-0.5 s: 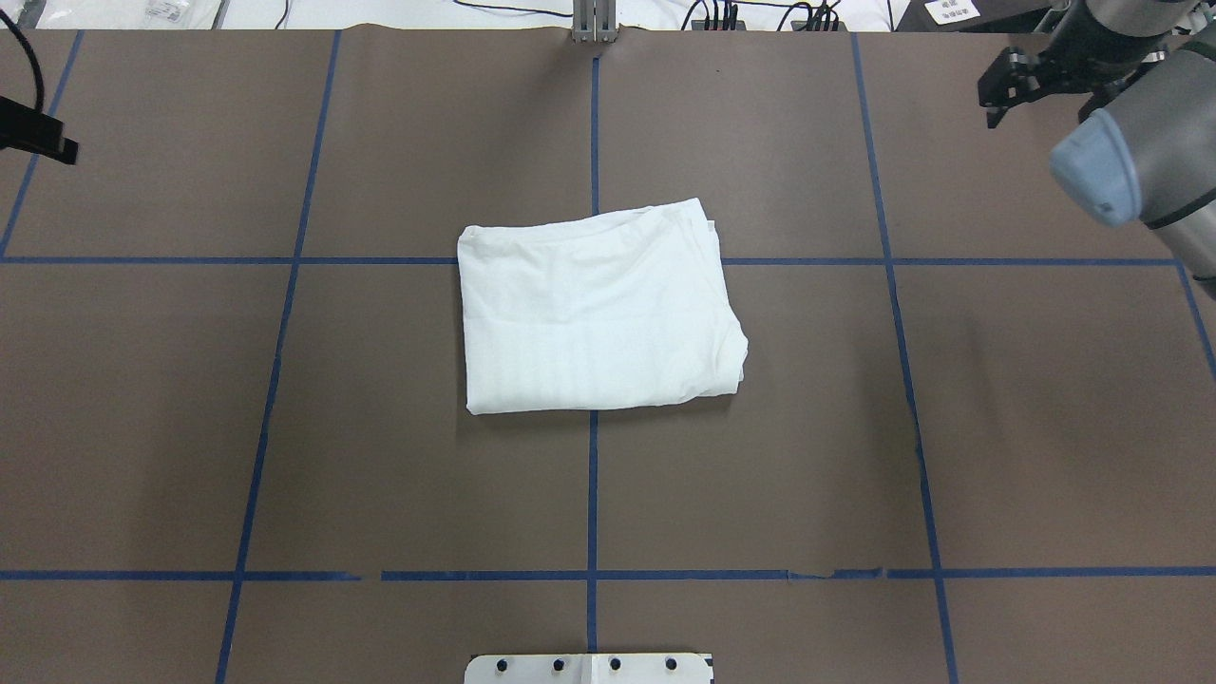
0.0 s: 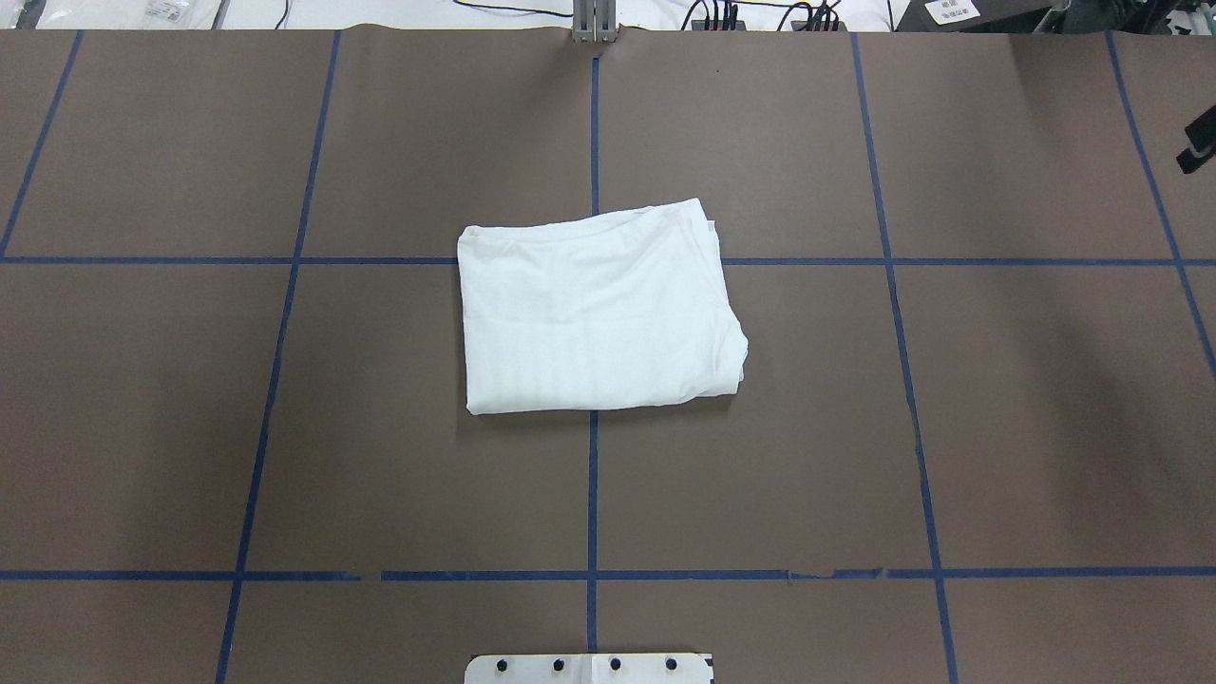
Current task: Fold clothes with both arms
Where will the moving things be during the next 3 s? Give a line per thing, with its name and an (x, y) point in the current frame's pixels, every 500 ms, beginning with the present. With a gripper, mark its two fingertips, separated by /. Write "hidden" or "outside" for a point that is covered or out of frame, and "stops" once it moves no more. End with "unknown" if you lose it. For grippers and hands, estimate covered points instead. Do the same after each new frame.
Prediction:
robot's right gripper: (1187, 171)/outside outside outside outside stops

